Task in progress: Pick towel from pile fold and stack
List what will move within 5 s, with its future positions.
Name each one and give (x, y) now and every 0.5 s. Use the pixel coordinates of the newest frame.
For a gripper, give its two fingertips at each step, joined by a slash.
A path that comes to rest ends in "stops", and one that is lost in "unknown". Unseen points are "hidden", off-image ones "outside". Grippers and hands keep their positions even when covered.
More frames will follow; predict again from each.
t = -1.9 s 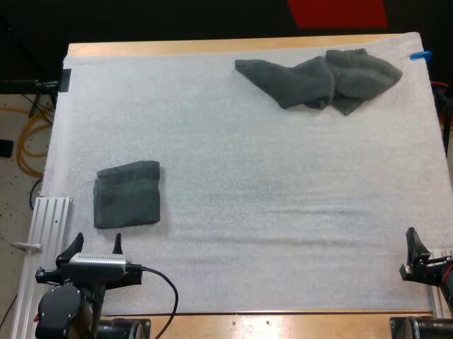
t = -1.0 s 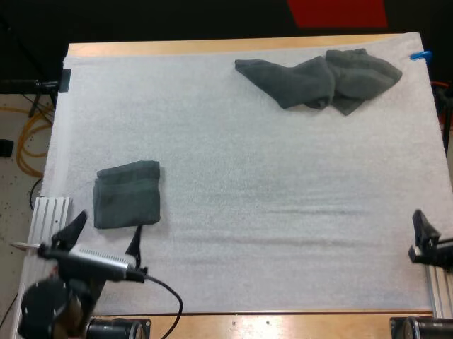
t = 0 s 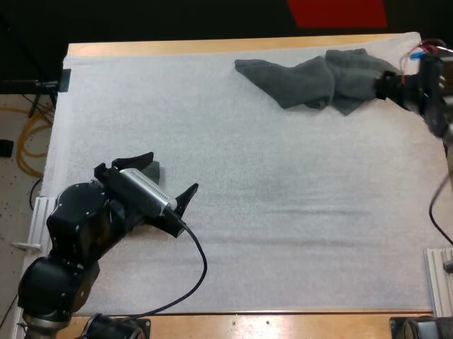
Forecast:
dark gray towel: (360, 78) (360, 78) (361, 78) (398, 88) (369, 132) (273, 211) (283, 182) (278, 155) (277, 150) stops
robot's left gripper: (155, 158)/(195, 182) (160, 158)/(200, 181) (161, 159)/(200, 181) (161, 152)/(200, 175) (160, 147)/(200, 170) (156, 155)/(196, 179) (156, 155)/(196, 179) (157, 154)/(197, 179) (158, 158)/(197, 182) (158, 176)/(196, 198) (158, 178)/(196, 199)
robot's right gripper: (385, 82)/(426, 79) (367, 79)/(400, 88) (383, 82)/(384, 82) (426, 22)/(426, 22) (397, 84)/(398, 84) (307, 158)/(307, 157) (273, 117)/(274, 117) (271, 88)/(293, 70) (301, 112)/(331, 95) (312, 202)/(340, 197) (290, 204)/(313, 207)

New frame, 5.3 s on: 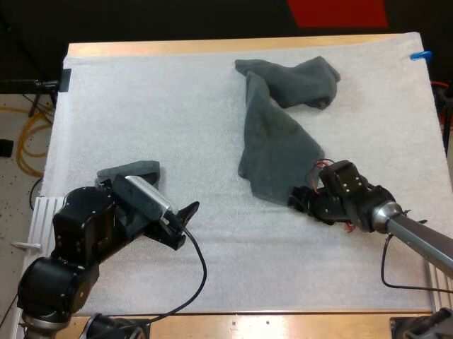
dark gray towel: (277, 150) (280, 149) (282, 152) (284, 154) (286, 157) (283, 152) (275, 138) (282, 187) (289, 235) (272, 219) (258, 199)
robot's left gripper: (158, 178)/(196, 199) (172, 182)/(206, 205) (232, 175)/(262, 196) (251, 155)/(272, 168) (247, 169)/(267, 183) (258, 177)/(259, 178) (232, 132)/(233, 133) (233, 188)/(234, 189) (217, 229)/(218, 230) (210, 165)/(211, 165) (206, 142)/(207, 142)
robot's right gripper: (294, 202)/(315, 204) (337, 207)/(337, 207) (366, 203)/(367, 203) (367, 203)/(367, 203) (367, 203)/(367, 203) (367, 203)/(367, 203) (358, 164)/(359, 163) (357, 181)/(357, 181) (366, 230)/(366, 230) (326, 173)/(327, 173) (323, 143)/(324, 143)

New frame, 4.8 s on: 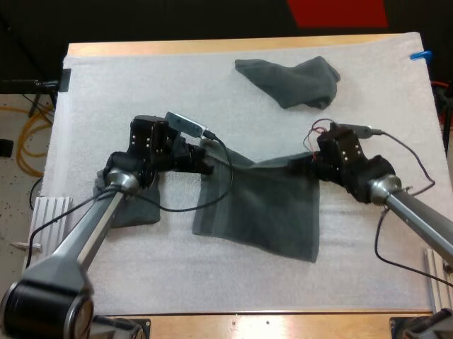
dark gray towel: (258, 203) (258, 195) (258, 186) (258, 186) (258, 186) (258, 186) (258, 186) (260, 188) (263, 189) stops
robot's left gripper: (207, 144)/(208, 144) (204, 128)/(213, 131) (184, 98)/(214, 106) (156, 148)/(190, 159) (148, 204)/(181, 215) (149, 207)/(181, 218) (149, 207)/(181, 217) (182, 219)/(210, 224) (198, 225)/(224, 223) (213, 229)/(225, 227) (210, 241)/(210, 241)
robot's right gripper: (318, 156)/(318, 156) (324, 127)/(335, 126) (316, 95)/(360, 88) (320, 159)/(366, 144) (319, 243)/(359, 245) (301, 235)/(330, 247) (296, 233)/(313, 242) (308, 245)/(308, 245) (318, 249)/(318, 249) (318, 250)/(318, 250) (321, 253)/(322, 253)

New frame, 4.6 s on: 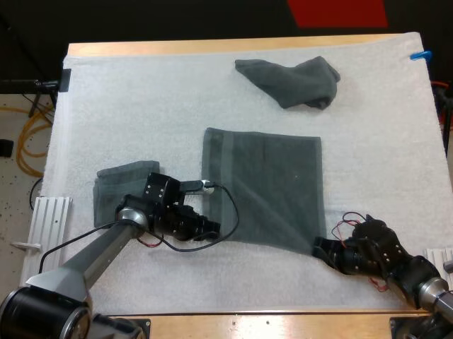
dark gray towel: (263, 190) (263, 192) (262, 191) (262, 184) (262, 177) (262, 174) (262, 174) (262, 174) (262, 174) (262, 174) (283, 174)
robot's left gripper: (215, 228)/(222, 227) (208, 243)/(208, 243) (208, 187)/(208, 187) (205, 168)/(205, 168) (206, 163)/(208, 161) (199, 124)/(214, 121) (174, 138)/(202, 141) (167, 164)/(198, 168) stops
robot's right gripper: (318, 250)/(319, 250) (322, 254)/(322, 254) (324, 205)/(324, 205) (321, 172)/(321, 172) (322, 169)/(323, 169) (300, 129)/(329, 129) (324, 131)/(366, 120) (335, 158)/(372, 156) (315, 165)/(340, 169) (301, 169)/(318, 173) (342, 174)/(343, 174)

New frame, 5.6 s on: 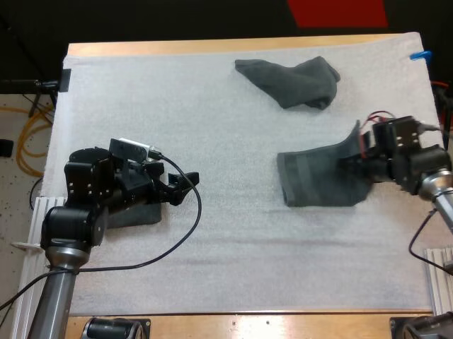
dark gray towel: (326, 174) (314, 176) (314, 176) (314, 176) (314, 176) (315, 176) (291, 167) (245, 166) (197, 173) (148, 181) (129, 186)
robot's left gripper: (167, 165)/(198, 168) (167, 165)/(198, 168) (214, 166)/(242, 167) (264, 178)/(293, 169) (279, 176)/(308, 162) (301, 189)/(325, 179) (305, 178)/(306, 178) (195, 158)/(197, 158) (122, 171)/(124, 170) (81, 183)/(109, 176) (117, 184)/(146, 182)
robot's right gripper: (359, 163)/(360, 163) (308, 174)/(316, 172) (280, 166)/(313, 152) (324, 178)/(368, 155) (354, 207)/(403, 184) (358, 210)/(407, 186) stops

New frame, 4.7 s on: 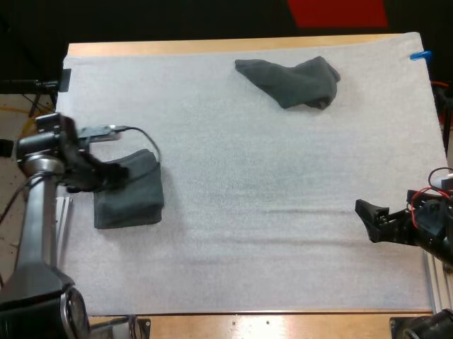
robot's left gripper: (98, 177)/(126, 170) (119, 195)/(147, 192) (104, 164)/(135, 161) (78, 181)/(115, 178) (54, 205)/(97, 203) (38, 251)/(83, 249) (42, 306)/(87, 304) (59, 272)/(100, 272) (90, 242)/(127, 244) stops
robot's right gripper: (358, 210)/(407, 187) (357, 208)/(407, 188) (348, 215)/(394, 193) (341, 197)/(388, 173) (397, 184)/(452, 171) (430, 231)/outside (440, 277)/outside (427, 251)/outside (412, 237)/outside (408, 238)/outside (408, 238)/outside

